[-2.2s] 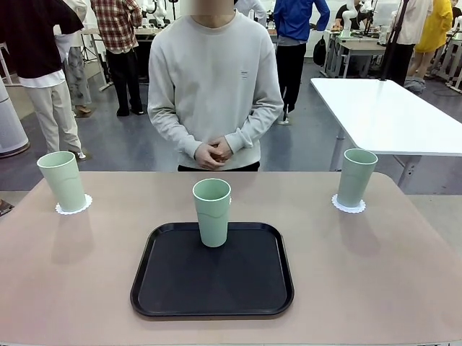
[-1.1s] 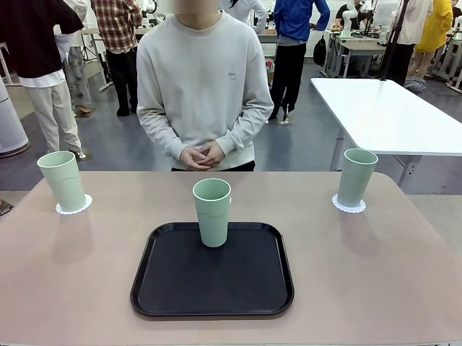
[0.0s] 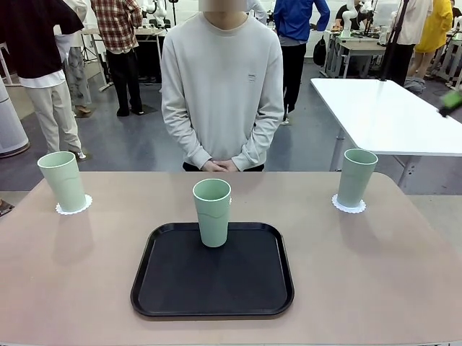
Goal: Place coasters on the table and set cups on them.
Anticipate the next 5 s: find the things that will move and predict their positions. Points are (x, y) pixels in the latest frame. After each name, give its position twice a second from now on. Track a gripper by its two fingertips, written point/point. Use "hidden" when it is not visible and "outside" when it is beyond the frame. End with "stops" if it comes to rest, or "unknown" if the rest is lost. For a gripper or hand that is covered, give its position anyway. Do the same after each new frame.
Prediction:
robot's right gripper: (443, 114)/(445, 103) (344, 154)/(342, 172) (323, 183)/(321, 205) (316, 181)/(319, 203) (290, 184)/(298, 209) (271, 190)/(279, 214) (270, 191)/(278, 214) (252, 201)/(255, 221) (241, 199)/(243, 219) (240, 200)/(242, 220) (232, 202)/(233, 223)

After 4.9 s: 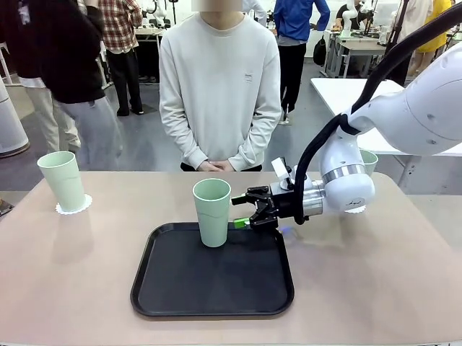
light green cup: (212, 212) (212, 212) (211, 212) (211, 213) (211, 213) (209, 213) (207, 212) (205, 210) (202, 173) (202, 157) (212, 150)
robot's right gripper: (233, 203)/(235, 223) (228, 201)/(229, 222) (225, 205)/(226, 225) (222, 207)/(224, 228) (217, 212)/(221, 233) (211, 210)/(215, 231) (200, 217)/(202, 227) (200, 218)/(201, 226) (200, 178)/(201, 196) (201, 161)/(201, 177) (215, 151)/(213, 166)

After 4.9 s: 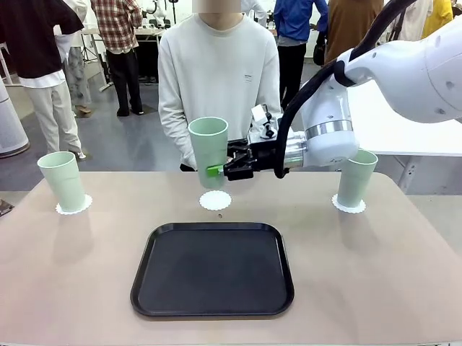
light green cup: (209, 151) (222, 143) (220, 141) (219, 145) (216, 156) (216, 163) (215, 170) (214, 175) stops
robot's right gripper: (209, 155)/(207, 171) (223, 147)/(220, 159) (219, 145)/(216, 156) (218, 147)/(216, 158) (213, 160)/(214, 172) (208, 171)/(213, 183) (212, 173)/(216, 185) (210, 177)/(215, 189) (210, 177)/(216, 191) (210, 179)/(217, 192) (216, 174)/(222, 187)

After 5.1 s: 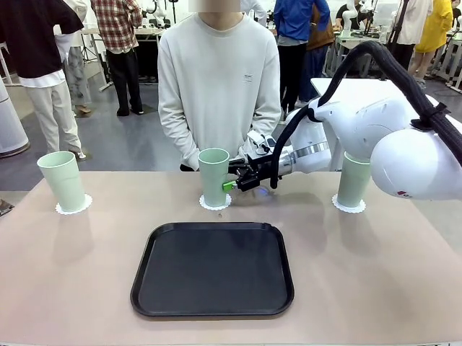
robot's right gripper: (216, 174)/(223, 187) (220, 173)/(226, 185) (228, 168)/(233, 180) (254, 142)/(248, 152) (250, 144)/(232, 151) (259, 144)/(238, 154) (260, 143)/(239, 153) (260, 143)/(239, 153) (282, 143)/(258, 153) (366, 147)/(336, 152) (399, 176)/(366, 176)

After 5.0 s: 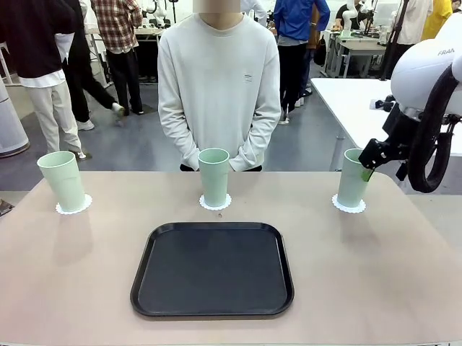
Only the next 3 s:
robot's right gripper: (399, 176)/(366, 176) (399, 177)/(365, 177) (412, 177)/(384, 165) outside outside outside outside

